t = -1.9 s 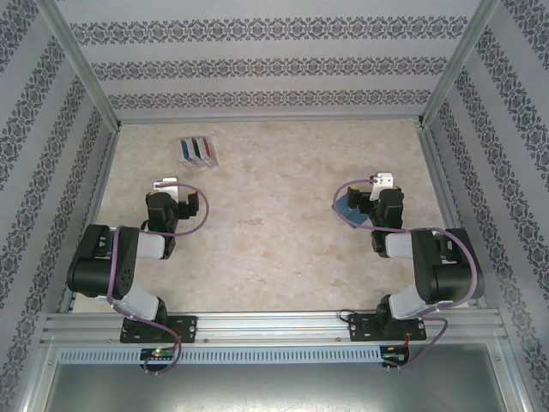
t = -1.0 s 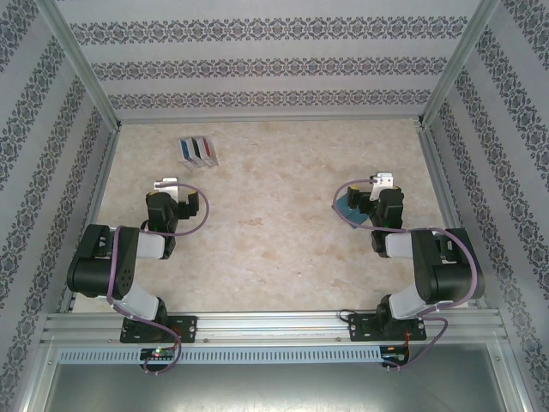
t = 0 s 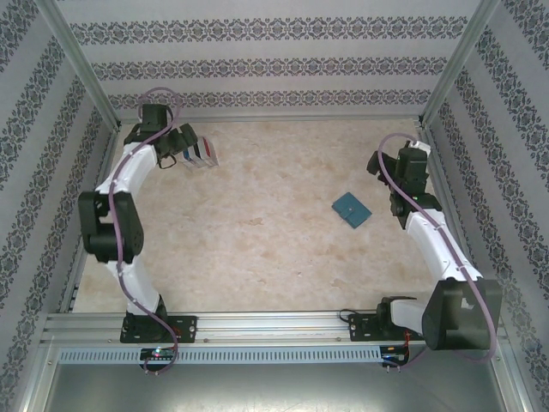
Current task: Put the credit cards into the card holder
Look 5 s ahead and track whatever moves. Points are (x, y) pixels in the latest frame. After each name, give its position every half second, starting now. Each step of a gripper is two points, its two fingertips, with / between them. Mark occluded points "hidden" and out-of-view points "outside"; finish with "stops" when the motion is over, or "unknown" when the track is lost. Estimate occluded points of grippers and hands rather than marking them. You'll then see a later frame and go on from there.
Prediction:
clear rack of cards: (198, 151) (199, 151) (204, 155) (241, 184) (263, 204) stops
teal card holder wallet: (352, 210) (352, 210) (352, 210) (352, 210) (352, 210) (352, 210) (346, 210) (319, 230) (313, 231) (307, 233) (285, 250)
pale pink credit card: (181, 150) hidden hidden hidden (247, 199) stops
robot's left gripper: (163, 152)/(189, 138) (172, 153)/(194, 142) (185, 157)/(196, 151) (236, 185)/(248, 183) (245, 196)/(266, 193) (232, 174)/(254, 169) (220, 185)/(243, 180) (224, 215)/(246, 212) (225, 239)/(245, 238) (222, 236)/(243, 235) (220, 240)/(242, 238)
robot's right gripper: (381, 157)/(409, 171) (377, 174)/(403, 189) (365, 175)/(390, 188) (352, 190)/(373, 203) (345, 200)/(367, 214) (348, 207)/(357, 214) (343, 207)/(349, 210) (304, 233)/(310, 231) (325, 231)/(337, 232) (313, 230)/(323, 231) (280, 258)/(285, 253)

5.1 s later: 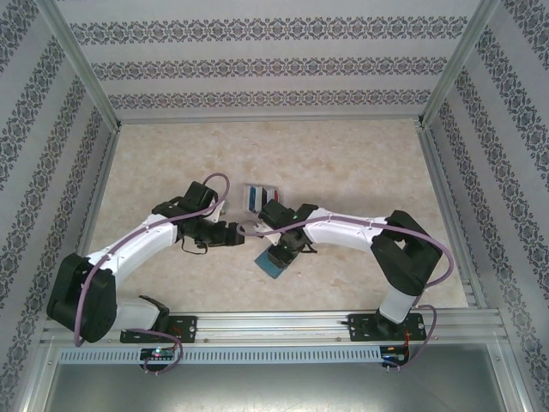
teal card holder wallet: (275, 258) (275, 258) (268, 256) (268, 256) (269, 255) (273, 250) (273, 250) (273, 251) (276, 250) (281, 248) (280, 246)
robot's left gripper: (221, 242)/(242, 241) (239, 250)/(258, 251) (244, 255)/(261, 255) (248, 257)/(260, 257) (259, 258)/(265, 258) (269, 249)/(270, 249) (264, 256)/(270, 255) (259, 259)/(265, 257) (267, 256)/(267, 255) (271, 251)/(271, 250) (271, 250)/(271, 250)
robot's right gripper: (278, 260)/(284, 254) (297, 256)/(306, 255) (274, 246)/(282, 247) (279, 254)/(286, 255) (275, 261)/(282, 262) (279, 248)/(288, 248) (288, 254)/(298, 253) (289, 251)/(298, 249) (287, 256)/(296, 255) (279, 246)/(292, 242) (283, 244)/(283, 244)

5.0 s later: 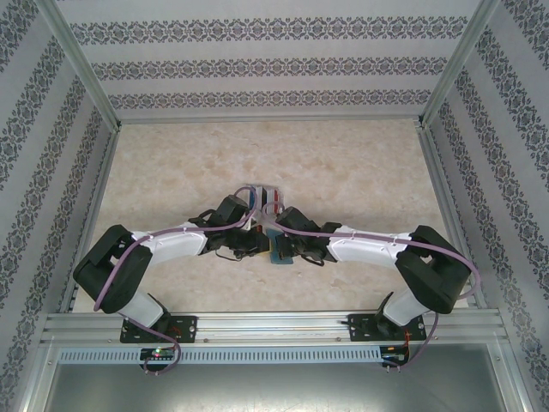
teal card holder wallet: (280, 246) (272, 253) (267, 252) (263, 254) (264, 251) (266, 253) (271, 257) (272, 258) stops
robot's left gripper: (271, 250)/(271, 250) (259, 254)/(272, 251) (252, 252)/(270, 244) (258, 247)/(268, 242) (255, 246)/(266, 242) (256, 244)/(259, 243) (254, 251)/(255, 250) (247, 251)/(255, 249) (248, 252)/(251, 251) stops
robot's right gripper: (283, 244)/(283, 244) (283, 246)/(283, 245) (280, 241)/(280, 241) (274, 242)/(274, 242) (275, 237)/(275, 237) (291, 237)/(291, 237) (306, 242)/(316, 242) (275, 209)/(293, 210) (265, 201)/(281, 203) (266, 203)/(283, 204) (277, 199)/(292, 199)

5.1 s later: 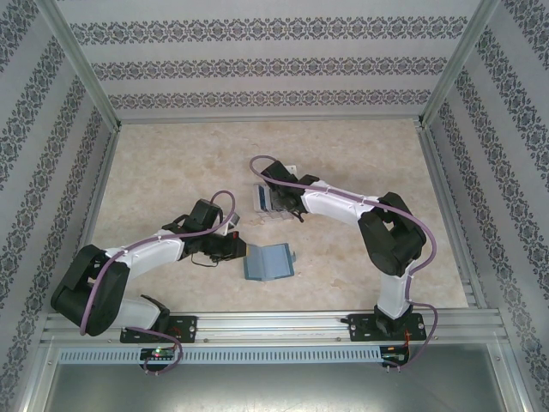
clear rack of cards: (273, 202) (277, 200) (277, 200) (277, 200) (277, 200) (277, 200) (277, 200) (279, 200) (285, 200) (290, 199) (290, 199)
pale pink credit card: (256, 198) (260, 198) (260, 198) (260, 198) (260, 198) (260, 198) (261, 198) (263, 198) (269, 197) (273, 196) (274, 196)
robot's right gripper: (280, 199)/(293, 198) (289, 193)/(296, 192) (277, 193)/(292, 192) (268, 196)/(285, 194) (275, 194)/(291, 191) (274, 192)/(289, 191) (269, 196)/(286, 194) (272, 195)/(290, 192) (279, 192)/(291, 190) (286, 192)/(290, 191) (276, 185)/(292, 183)

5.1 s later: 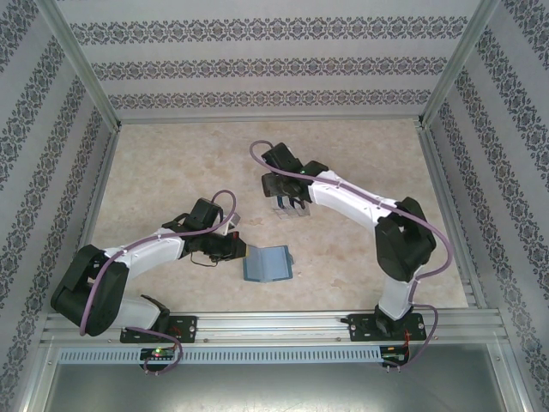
clear rack of cards: (290, 199) (290, 199) (296, 198) (305, 197) hidden (305, 196) stops
pale pink credit card: (274, 196) (272, 196) (275, 193) (277, 192) hidden (277, 260) (273, 263) stops
robot's left gripper: (247, 254)/(248, 254) (248, 254)/(248, 254) (248, 255)/(248, 255) (248, 255)/(249, 255) (246, 251)/(252, 249) (238, 258)/(241, 257) (236, 265)/(236, 265) stops
robot's right gripper: (271, 184)/(289, 181) (274, 195)/(291, 189) (284, 189)/(295, 184) (289, 186)/(290, 186) (292, 190)/(292, 189) (282, 252)/(283, 252) (275, 257)/(275, 257) (275, 258)/(278, 259) (276, 259)/(279, 259) (277, 271)/(286, 263) (284, 287)/(282, 261)

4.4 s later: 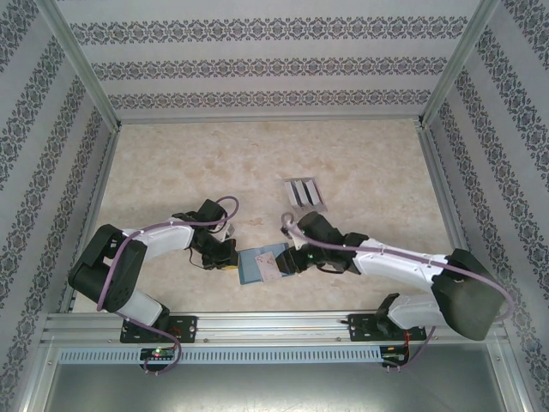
teal card holder wallet: (265, 264) (265, 263) (266, 263) (268, 259) (268, 259) (268, 257) (268, 254) (268, 252) stops
pale pink credit card: (269, 267) (270, 266) (271, 265) hidden hidden hidden hidden hidden (274, 251) stops
robot's left gripper: (237, 266)/(237, 266) (237, 266)/(237, 266) (238, 260)/(240, 260) (239, 258)/(240, 257) (239, 258)/(241, 257) (239, 260)/(241, 259) (239, 260)/(241, 260) (240, 260)/(241, 260) (239, 262)/(245, 260) (243, 259)/(248, 257) (246, 262)/(246, 262)
robot's right gripper: (277, 263)/(285, 259) (283, 290)/(284, 264) (277, 282)/(272, 259) (272, 272)/(270, 256) (271, 271)/(269, 251) (269, 270)/(268, 251) (263, 264)/(264, 248) (263, 254)/(270, 237) (274, 247)/(286, 247) (275, 255)/(284, 256) (273, 255)/(282, 256)

